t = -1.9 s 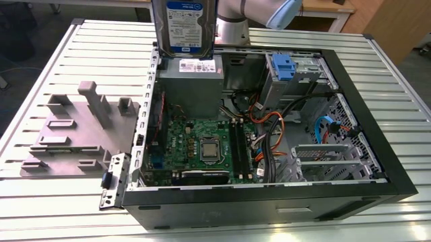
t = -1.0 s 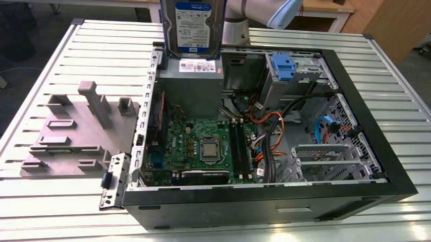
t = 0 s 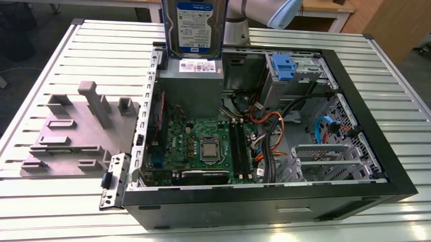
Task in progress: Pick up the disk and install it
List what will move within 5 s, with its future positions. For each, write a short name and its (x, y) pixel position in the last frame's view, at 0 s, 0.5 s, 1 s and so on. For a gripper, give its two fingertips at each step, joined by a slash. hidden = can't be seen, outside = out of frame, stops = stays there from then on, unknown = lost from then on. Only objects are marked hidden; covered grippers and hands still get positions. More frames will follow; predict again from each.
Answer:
hard disk in blue caddy: (195, 23) (197, 23) (199, 23) (203, 23) (207, 24) (214, 24) (220, 24) (226, 25) (232, 25) (239, 26) (242, 26)
gripper: outside/(196, 6) outside/(197, 6) outside/(200, 6) outside/(205, 6) outside/(209, 7) outside/(215, 7) outside/(222, 7) outside/(229, 7) outside/(243, 8) (245, 0)/(247, 8) (246, 0)/(248, 8)

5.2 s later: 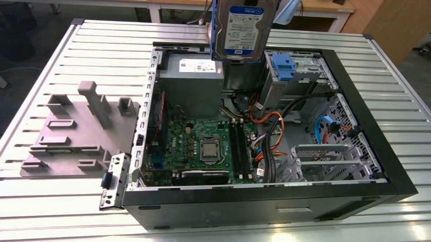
hard disk in blue caddy: (242, 26) (243, 27) (243, 28) (244, 30) (245, 32) (246, 36) (247, 39) (248, 42) (249, 45) (250, 49) (251, 52)
gripper: (246, 0)/(248, 8) (246, 0)/(248, 8) (246, 1)/(248, 9) (247, 3)/(249, 11) (248, 6)/(250, 14) (249, 8)/(251, 17) (250, 11)/(252, 20) (251, 15)/(253, 23) (252, 18)/(254, 27) (253, 22)/(256, 32) (254, 26)/(257, 35)

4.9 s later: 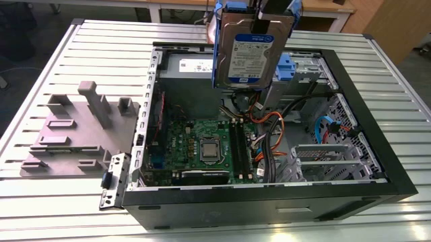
hard disk in blue caddy: (251, 52) (252, 54) (252, 56) (253, 57) (253, 59) (254, 63) (255, 67) (256, 71) (258, 77) (259, 82) (261, 88)
gripper: (254, 25)/(257, 35) (255, 28)/(258, 38) (255, 29)/(258, 39) (256, 30)/(259, 40) (256, 32)/(259, 43) (258, 36)/(261, 47) (259, 40)/(262, 51) (260, 44)/(264, 56) (262, 49)/(265, 61) (264, 54)/(267, 67) (266, 60)/(269, 74)

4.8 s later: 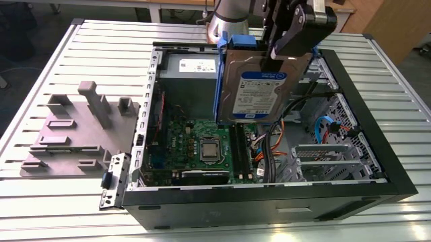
hard disk in blue caddy: (260, 85) (262, 93) (263, 96) (263, 97) (264, 99) (265, 101) (265, 103) (266, 104) (266, 104) (268, 104) (272, 104)
gripper: (265, 58)/(269, 71) (267, 65)/(271, 79) (268, 69)/(273, 84) (269, 69)/(273, 84) (269, 70)/(273, 84) (269, 72)/(274, 87) (270, 75)/(275, 90) (271, 77)/(275, 92) (271, 77)/(275, 93) (272, 77)/(276, 93) (276, 77)/(280, 92)

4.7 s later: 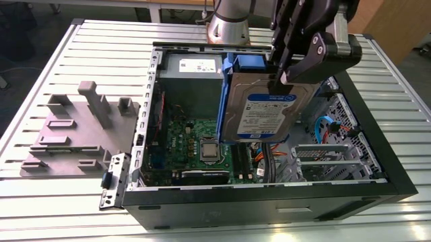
hard disk in blue caddy: (268, 104) (274, 104) (280, 105) (286, 105) (292, 105) (295, 105) (297, 105) (300, 105) (303, 105) (306, 105) (308, 105)
gripper: (273, 77)/(277, 93) (278, 77)/(283, 92) (285, 77)/(290, 92) (292, 77)/(297, 92) (298, 77)/(304, 92) (304, 77)/(310, 92) (307, 76)/(314, 92) (310, 76)/(317, 92) (312, 76)/(319, 92) stops

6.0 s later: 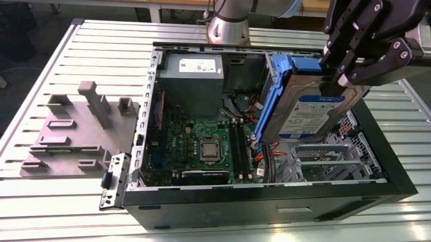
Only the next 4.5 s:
hard disk in blue caddy: (312, 105) (315, 105) (317, 105) (319, 105) (322, 105) (323, 107) (325, 108) (326, 110) (328, 112) (329, 113)
gripper: (322, 77)/(329, 92) (326, 77)/(333, 92) (329, 77)/(337, 92) (330, 77)/(338, 92) (331, 76)/(339, 92) (333, 76)/(340, 91) (334, 77)/(341, 92) (336, 77)/(344, 92) (338, 80)/(346, 95) (341, 85)/(349, 101)

